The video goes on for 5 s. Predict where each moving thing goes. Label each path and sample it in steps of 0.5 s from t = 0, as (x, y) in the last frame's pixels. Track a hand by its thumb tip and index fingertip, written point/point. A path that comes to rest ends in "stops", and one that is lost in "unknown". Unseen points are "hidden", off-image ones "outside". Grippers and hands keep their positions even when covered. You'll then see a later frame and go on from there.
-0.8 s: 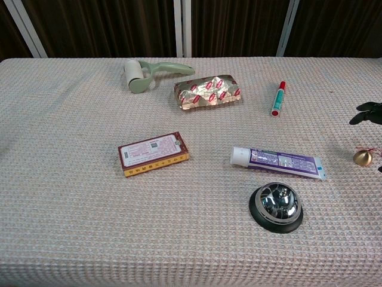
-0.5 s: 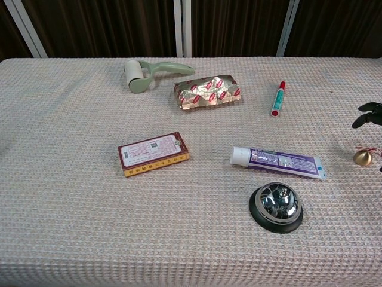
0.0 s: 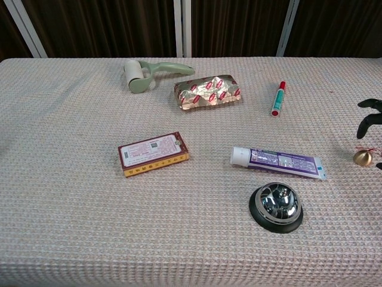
small brass bell with red string: (363, 157) (363, 157) (363, 157) (363, 157) (363, 157) (361, 150) (344, 120) (364, 121) (369, 143) (367, 158) (366, 158)
black robot hand: (377, 165)/(359, 138) (368, 157)/(361, 145) (370, 156)/(365, 147) (371, 155)/(368, 149) (370, 154)/(368, 149) (368, 145)/(367, 142) (356, 115)/(355, 112) (372, 117)/(370, 114) (376, 138)/(375, 135) (374, 155)/(367, 147) outside

